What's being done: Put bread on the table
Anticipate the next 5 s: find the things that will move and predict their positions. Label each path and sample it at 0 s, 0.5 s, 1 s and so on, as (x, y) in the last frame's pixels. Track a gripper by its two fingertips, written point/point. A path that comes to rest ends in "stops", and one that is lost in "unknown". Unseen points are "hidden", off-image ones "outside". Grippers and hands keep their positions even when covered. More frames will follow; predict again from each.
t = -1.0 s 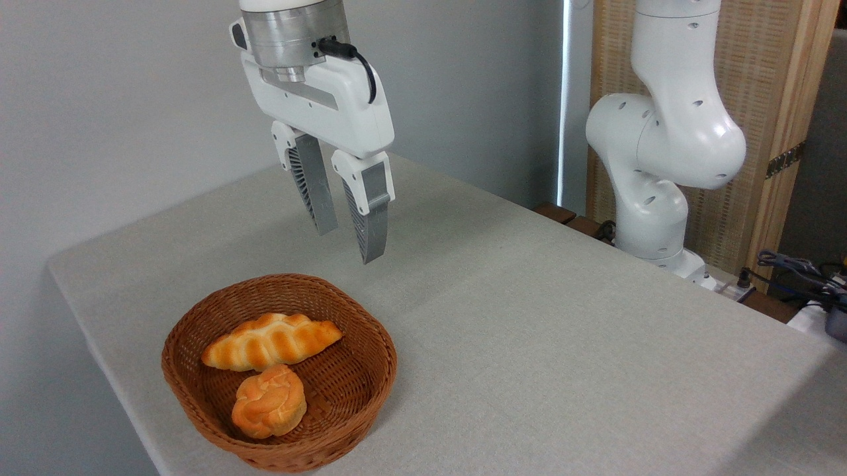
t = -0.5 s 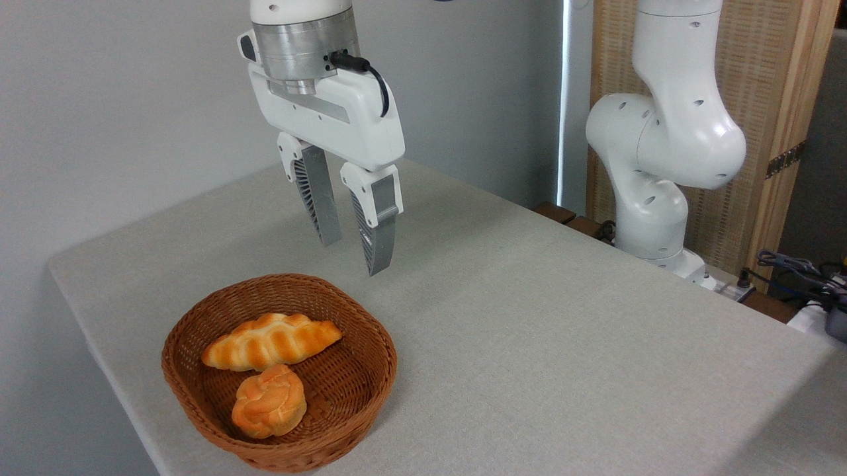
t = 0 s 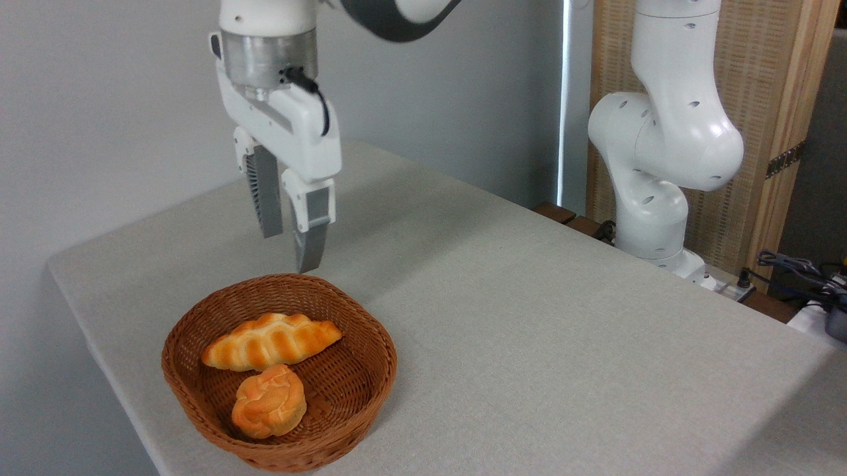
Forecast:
long striped croissant bread: (271, 341) (271, 341) (271, 341) (271, 342) (269, 342) (266, 340) (269, 316) (335, 253) (390, 246) (405, 266) (406, 271)
robot gripper: (306, 271)/(273, 235) (281, 307)/(258, 270) (273, 341)/(260, 302) (268, 358)/(260, 319) (264, 363)/(258, 328) (260, 354)/(257, 334) (264, 325)/(261, 307) (333, 259)/(325, 243) (388, 252)/(377, 238) (402, 270)/(389, 250) (387, 258)/(366, 228)

